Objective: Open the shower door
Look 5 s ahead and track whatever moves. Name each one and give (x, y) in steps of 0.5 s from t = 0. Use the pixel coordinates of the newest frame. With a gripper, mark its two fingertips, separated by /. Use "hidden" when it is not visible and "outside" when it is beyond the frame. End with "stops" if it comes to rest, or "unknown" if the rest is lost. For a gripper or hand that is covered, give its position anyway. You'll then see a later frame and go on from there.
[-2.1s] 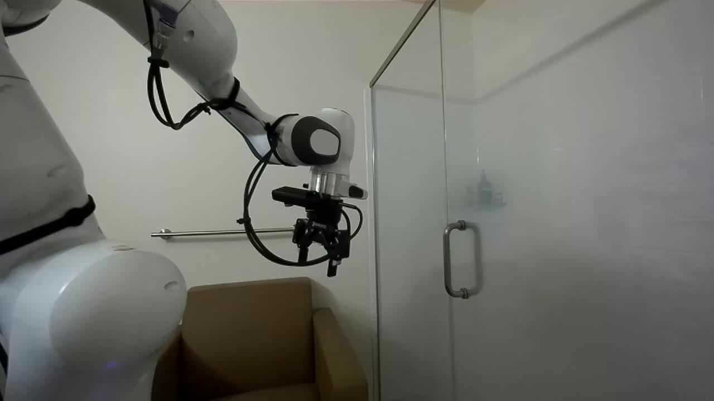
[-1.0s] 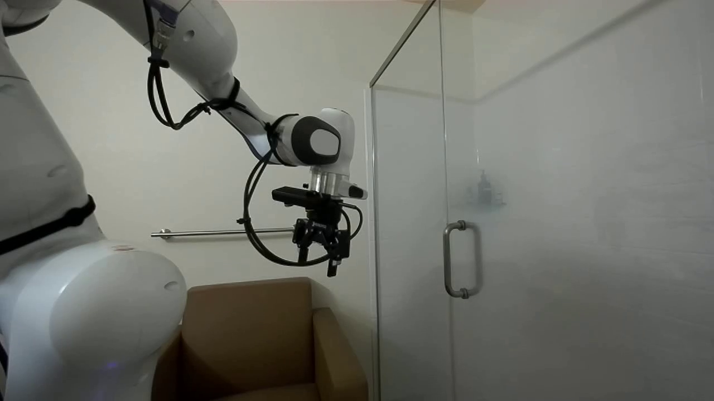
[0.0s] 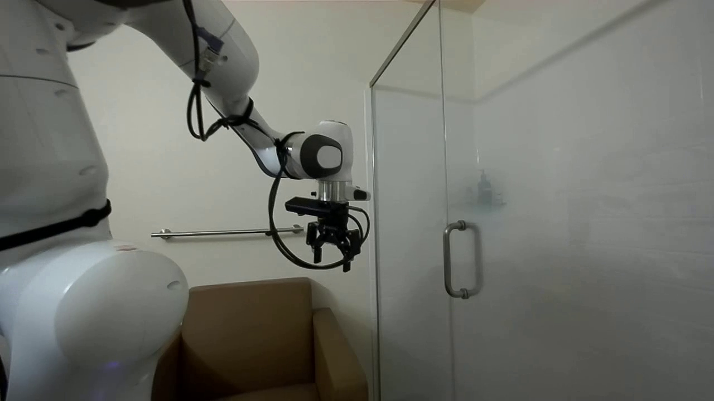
gripper: (345, 271)/(319, 264) (387, 271)/(363, 269) (415, 265)/(394, 267) (425, 253)/(411, 258) (434, 245)/(421, 251) (438, 239)/(426, 243) (452, 237)/(439, 241) (453, 239)/(439, 242) (451, 244)/(437, 246) (451, 248)/(442, 249) (452, 250)/(448, 251)

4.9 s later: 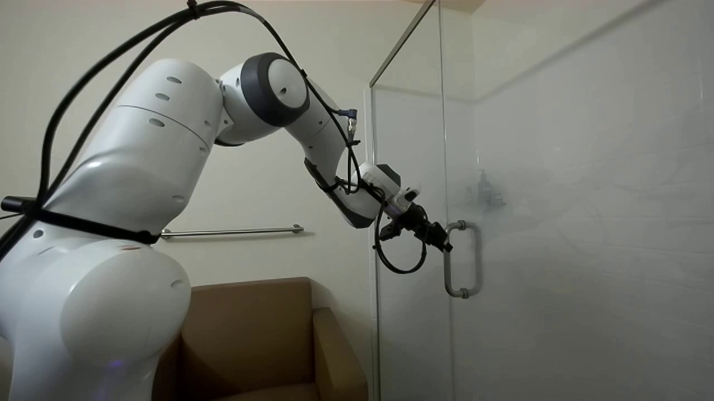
gripper: (452, 250)/(448, 251) (452, 250)/(447, 251) (451, 250)/(446, 251) (449, 250)/(443, 251) (437, 255)/(431, 256) (376, 269)/(370, 269) (399, 234)/(385, 241) (408, 228)/(397, 239) (424, 237)/(414, 243) (441, 242)/(430, 244) (448, 246)/(436, 247)

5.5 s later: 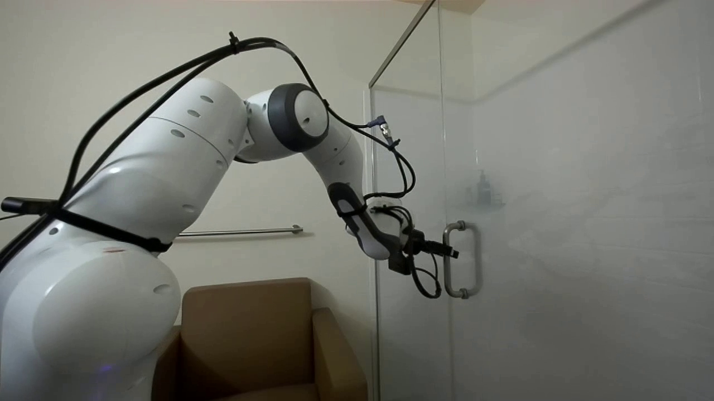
glass shower door with metal handle: (580, 206) (580, 206) (580, 206) (580, 206) (579, 206) (579, 206) (576, 206) (574, 206) (569, 206) stops
gripper: (460, 255)/(445, 253) (460, 270)/(440, 262) (456, 272)/(440, 267) (453, 273)/(447, 271) (451, 273)/(449, 273) (449, 273)/(447, 273) (446, 273)/(444, 272) (437, 272)/(435, 272) (426, 271)/(424, 271) (421, 270)/(408, 269) (419, 271)/(393, 268)

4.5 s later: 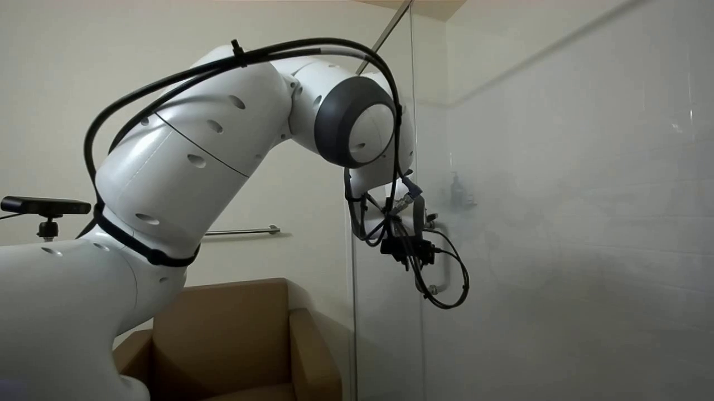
gripper: (421, 270)/(409, 269) (419, 271)/(394, 268) (390, 276)/(364, 275) (405, 274)/(380, 278) (428, 271)/(402, 274) (428, 274)/(403, 270) (424, 269)/(399, 260) (421, 270)/(396, 261) stops

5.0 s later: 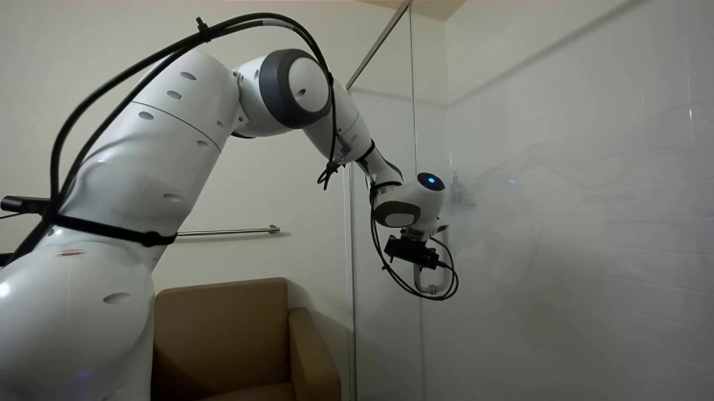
glass shower door with metal handle: (564, 206) (563, 206) (560, 206) (555, 206) (550, 206) (545, 206) (540, 206) (533, 206) (526, 206) (515, 206) (489, 206)
gripper: (418, 271)/(393, 262) (416, 271)/(390, 262) (410, 272)/(383, 263) (398, 275)/(371, 265) (390, 276)/(363, 267) (382, 278)/(354, 268) (373, 280)/(345, 270) (367, 282)/(338, 272) (359, 284)/(329, 274) (348, 288)/(316, 277) (340, 291)/(308, 280)

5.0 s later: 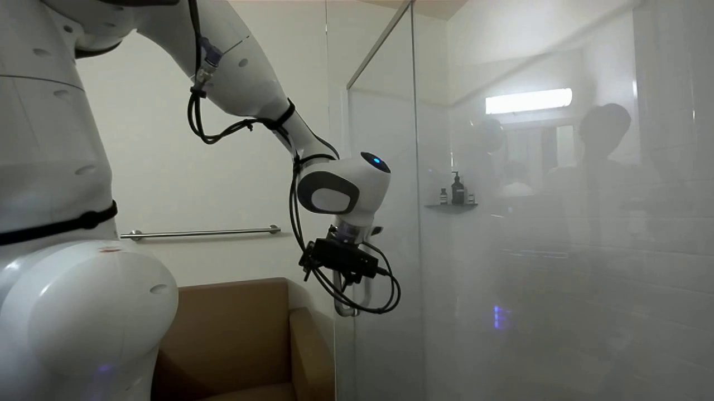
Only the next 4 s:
glass shower door with metal handle: (489, 206) (501, 206) (512, 206) stops
gripper: (340, 291)/(308, 280) (350, 317)/(317, 302) (355, 310)/(323, 296) (349, 262)/(316, 254) (329, 230)/(296, 223) (319, 216)/(287, 215) (310, 192)/(280, 197) (306, 189)/(279, 195) unknown

